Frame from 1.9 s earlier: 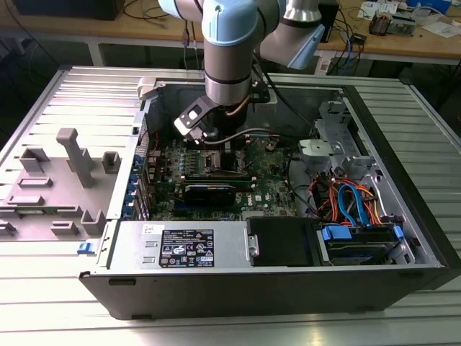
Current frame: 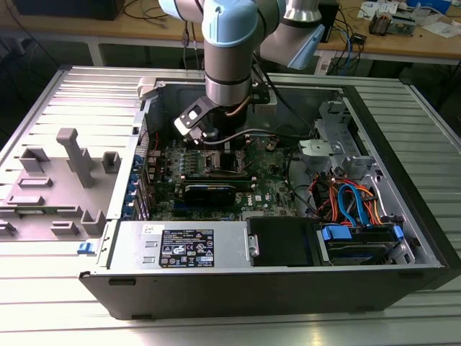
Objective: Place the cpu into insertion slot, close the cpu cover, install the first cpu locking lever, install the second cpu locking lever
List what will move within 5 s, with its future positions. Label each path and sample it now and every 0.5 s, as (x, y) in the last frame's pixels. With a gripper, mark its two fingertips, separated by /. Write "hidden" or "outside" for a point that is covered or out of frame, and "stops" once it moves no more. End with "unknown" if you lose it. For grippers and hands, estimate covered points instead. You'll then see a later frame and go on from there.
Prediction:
gripper: (226, 170)/(225, 155) (226, 171)/(225, 156) (226, 171)/(225, 156) (226, 171)/(225, 156) (226, 172)/(225, 155) (226, 172)/(225, 155) (226, 171)/(225, 153) (226, 157)/(226, 157) stops

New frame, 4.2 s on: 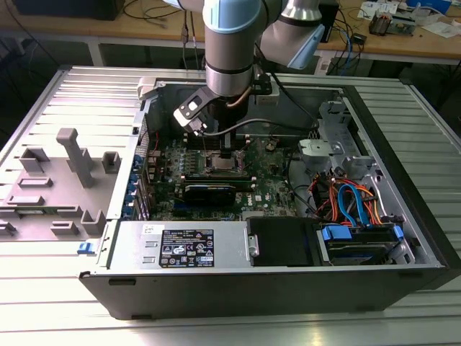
gripper: (226, 157)/(226, 157) (226, 157)/(226, 157) (226, 156)/(226, 156) (226, 150)/(226, 150) (226, 150)/(226, 150) (226, 150)/(226, 149) (226, 149)/(226, 149) (226, 146)/(226, 146) (231, 146)/(231, 145) (233, 145)/(233, 145) (234, 143)/(234, 143)

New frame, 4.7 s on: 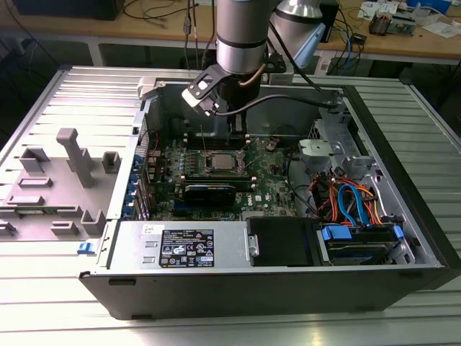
gripper: (234, 144)/(234, 144) (235, 143)/(235, 143) (240, 143)/(240, 143) (244, 141)/(244, 141) (244, 140)/(244, 140) (244, 140)/(244, 140) (244, 140)/(244, 140) (246, 140)/(246, 140) (252, 140)/(252, 140) (260, 140)/(260, 140) (270, 141)/(269, 141)

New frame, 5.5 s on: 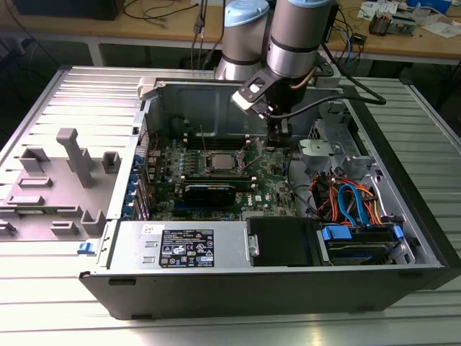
gripper: (271, 145)/(270, 145) (269, 148)/(269, 148) (268, 148)/(268, 148) (268, 148)/(268, 148) (267, 148)/(267, 148) (266, 148)/(266, 148) (266, 148)/(265, 148) (265, 148)/(265, 148) (263, 148)/(263, 148) stops

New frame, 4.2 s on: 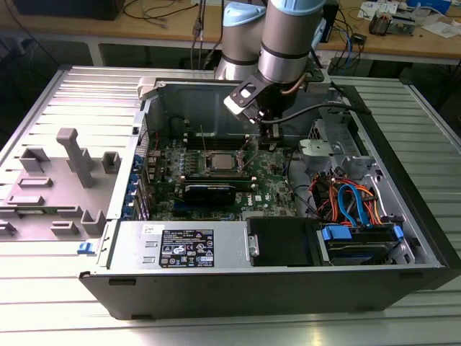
metal CPU socket cover: (245, 152) (244, 152) (243, 152) (242, 152) (241, 151) (240, 151) (240, 151) (239, 151) (238, 151) (235, 152) (231, 153)
gripper: (263, 148)/(263, 148) (262, 148)/(262, 148) (260, 148)/(260, 148) (258, 148)/(258, 148) (255, 148)/(255, 148) (253, 148)/(253, 148) (252, 148)/(252, 148) (251, 148)/(251, 148) (251, 148)/(251, 148) (248, 148)/(248, 148) (247, 148)/(247, 148)

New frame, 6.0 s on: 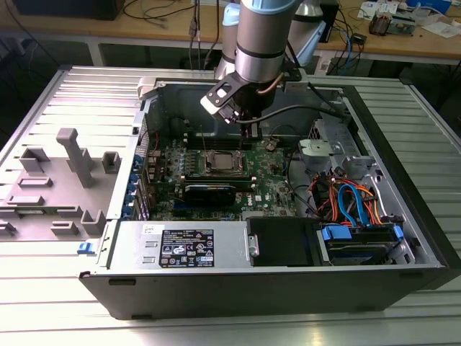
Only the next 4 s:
gripper: (245, 148)/(245, 148) (238, 149)/(238, 148) (237, 149)/(237, 148) (237, 149)/(237, 148) (237, 149)/(237, 148) (226, 150)/(226, 150) (222, 151)/(222, 151) stops

